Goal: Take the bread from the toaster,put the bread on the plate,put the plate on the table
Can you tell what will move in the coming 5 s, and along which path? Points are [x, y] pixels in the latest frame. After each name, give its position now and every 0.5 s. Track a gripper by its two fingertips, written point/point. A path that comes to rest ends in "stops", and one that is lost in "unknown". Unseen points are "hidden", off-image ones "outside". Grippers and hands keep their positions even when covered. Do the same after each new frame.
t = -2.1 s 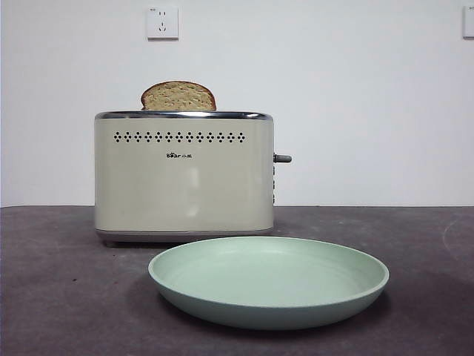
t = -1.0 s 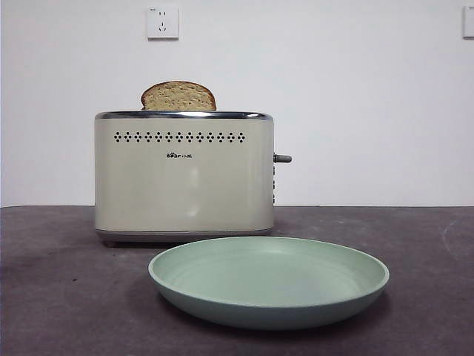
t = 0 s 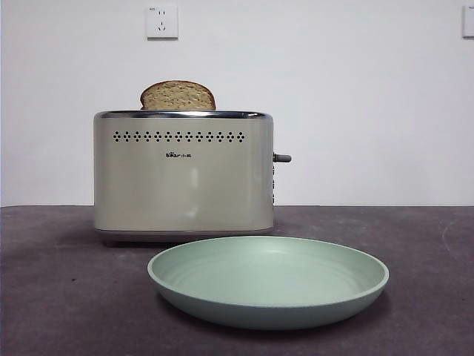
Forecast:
slice of bread: [179, 125] [179, 125] [179, 125] [179, 125] [179, 117] [179, 105] [170, 5] hidden hidden hidden hidden
left gripper: outside [137, 14]/[156, 0] [149, 47]/[170, 39] [158, 83]/[181, 81] [161, 86]/[178, 87] [166, 76]/[172, 79] outside outside outside outside outside
right gripper: outside outside outside outside outside outside [415, 0]/[458, 14] [400, 40]/[447, 79] [361, 109]/[409, 145] [331, 168]/[379, 199] [321, 220]/[374, 241]

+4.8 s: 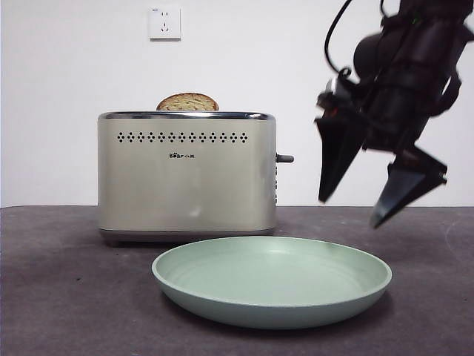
slice of bread: hidden hidden hidden hidden [167, 1] [263, 32] [307, 80] [333, 112] [368, 169] [357, 256] [352, 265]
pale green plate: [269, 282] [269, 282] [260, 278] [258, 253] [264, 173] [283, 103] [296, 101] [324, 121] [362, 175] [351, 261] [347, 271]
left gripper: outside outside outside outside outside [221, 15]/[230, 0] [228, 81]/[250, 63] [203, 25]/[228, 15] outside outside outside
right gripper: [322, 201]/[373, 226] [318, 251]/[374, 266] [336, 263]/[346, 263] [337, 240]/[345, 239] [344, 168]/[352, 166] [375, 101]/[382, 100] [381, 87]/[389, 87] [400, 105]/[408, 105] [432, 156]/[439, 156] [415, 226]/[428, 228] [395, 200]/[427, 207]

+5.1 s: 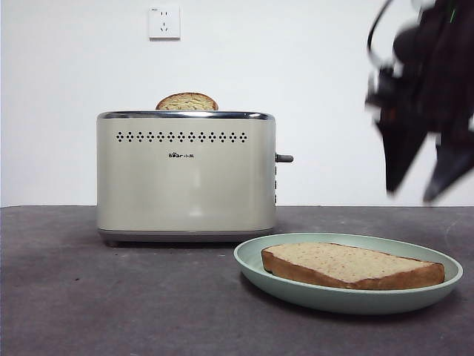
right gripper: [391, 194]/[427, 202] outside outside outside [471, 53]/[473, 85] stops

